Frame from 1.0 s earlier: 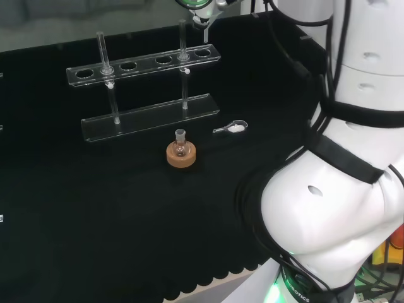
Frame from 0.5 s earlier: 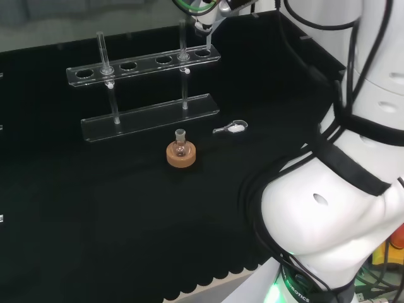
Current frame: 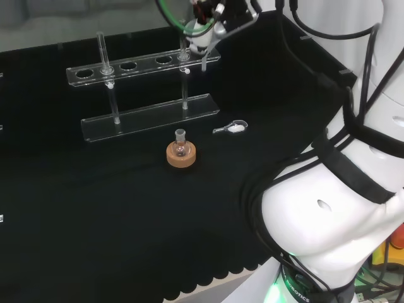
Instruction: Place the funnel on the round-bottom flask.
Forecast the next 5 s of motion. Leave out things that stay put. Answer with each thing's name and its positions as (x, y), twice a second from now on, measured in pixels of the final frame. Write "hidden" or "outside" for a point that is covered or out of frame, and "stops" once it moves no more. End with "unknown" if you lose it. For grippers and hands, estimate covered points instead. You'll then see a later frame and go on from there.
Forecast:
translucent plastic funnel: (206, 45) (190, 71) (184, 86) (182, 97) (182, 104) (183, 107) (182, 110) (182, 112) (183, 114) stops
robot's hand: (201, 39) (184, 63) (176, 79) (177, 95) (176, 103) (177, 105) (176, 108) (176, 110) (177, 113) stops

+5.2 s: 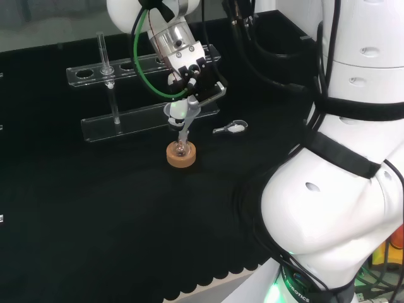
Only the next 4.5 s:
translucent plastic funnel: (183, 116) (177, 118) (171, 121) (172, 120) (174, 120) (175, 121) (177, 121) stops
robot's hand: (180, 115) (175, 117) (167, 118) (169, 118) (170, 118) (173, 119) (171, 117) (170, 116) (166, 105) (164, 95)

